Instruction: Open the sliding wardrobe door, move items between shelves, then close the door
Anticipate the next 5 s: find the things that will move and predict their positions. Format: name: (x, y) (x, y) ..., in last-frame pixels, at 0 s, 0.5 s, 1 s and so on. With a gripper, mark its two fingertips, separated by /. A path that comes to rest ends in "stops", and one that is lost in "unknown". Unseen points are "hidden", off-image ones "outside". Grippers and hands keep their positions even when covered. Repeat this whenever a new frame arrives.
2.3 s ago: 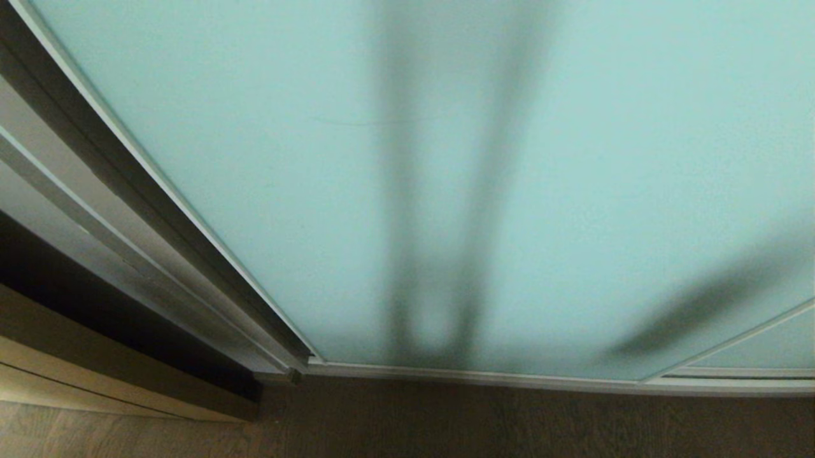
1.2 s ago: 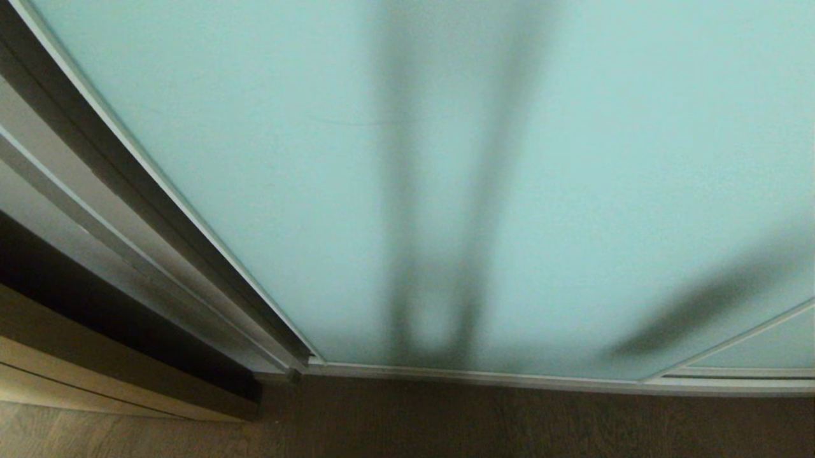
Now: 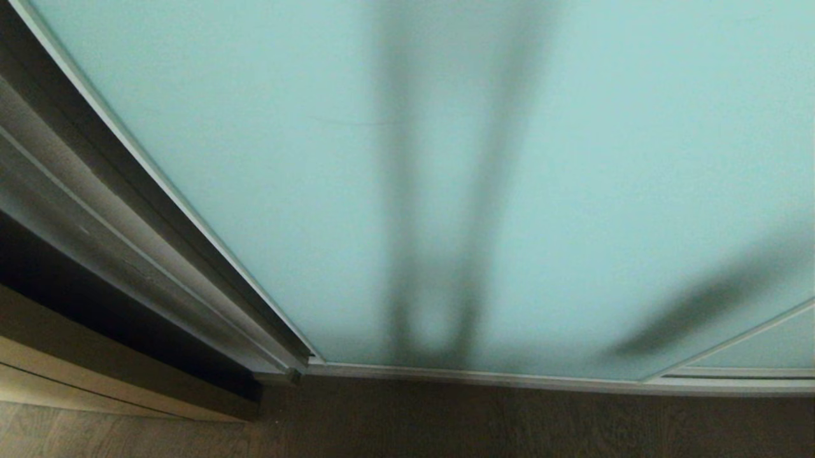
light blue sliding wardrobe door: (458, 170) (458, 170) (458, 170) (458, 170) (458, 170) (460, 170) (468, 171) (489, 173) (525, 177) (570, 182) (618, 190)

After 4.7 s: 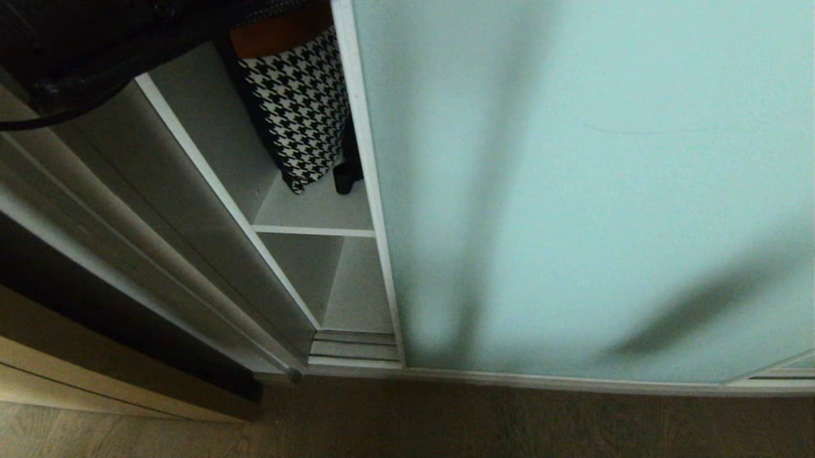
light blue sliding wardrobe door: (585, 183) (633, 194) (674, 210) (703, 229) (718, 243) (726, 266) (725, 280) (726, 289) (727, 298) stops
left gripper: outside outside outside outside (55, 317)/(46, 309) outside (22, 447)/(9, 443) outside outside outside outside

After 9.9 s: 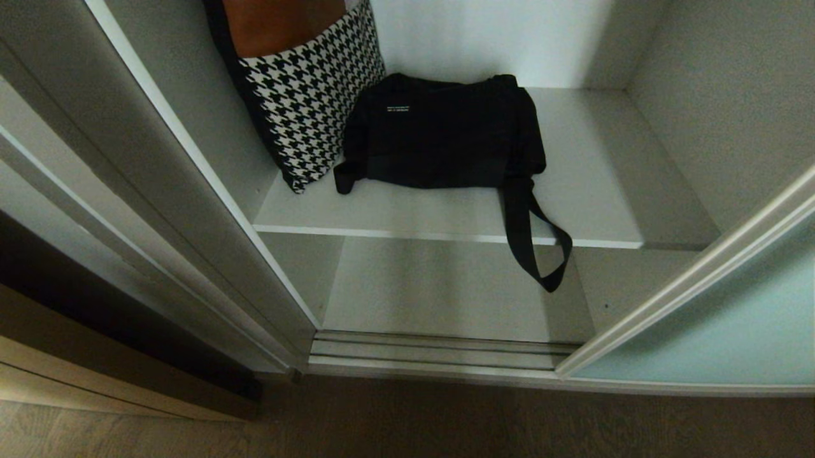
light blue sliding wardrobe door: (731, 307) (732, 312) (733, 316) (735, 317) (736, 319) (738, 321) (739, 324) (741, 328) (745, 333) (747, 337) (749, 338)

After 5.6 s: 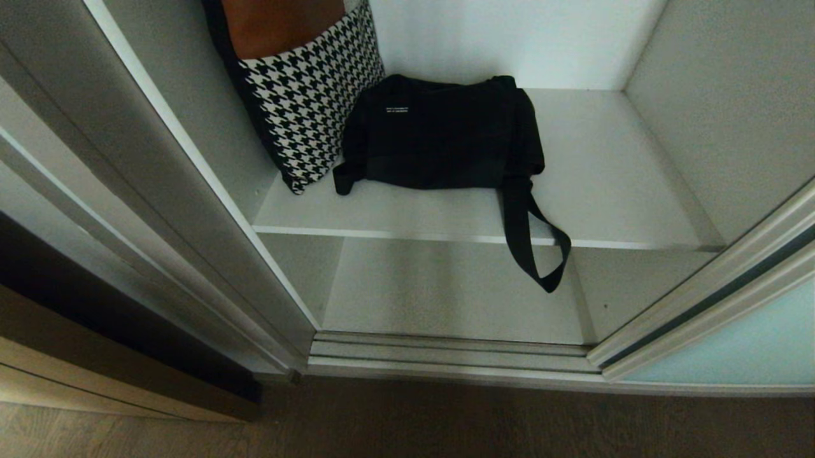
left gripper: outside outside outside outside outside outside (181, 136)/(174, 121) (369, 149)/(363, 142) (431, 154)/(422, 154) (416, 150)/(404, 159) (403, 142)/(389, 157)

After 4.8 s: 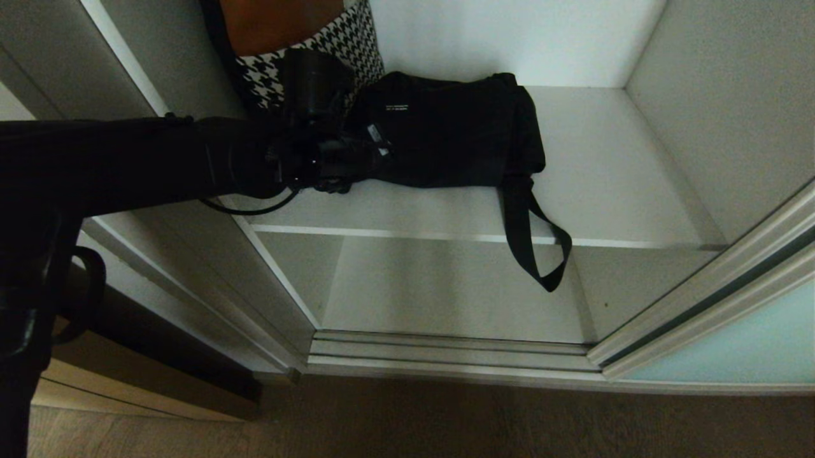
black shoulder bag: (450, 140) (450, 140) (448, 139) (449, 139) (459, 139) (465, 140) (470, 141) (472, 140) (468, 141) (460, 129) (438, 114)
left gripper: (399, 142)/(386, 156) (410, 141)/(393, 158) (411, 143)/(396, 159) (417, 148)/(405, 157) (436, 151)/(427, 157) (439, 160)/(431, 164) (436, 165)/(429, 167) (438, 158)/(432, 161) (439, 137)/(433, 141) (449, 96)/(441, 101) (443, 51)/(435, 57)

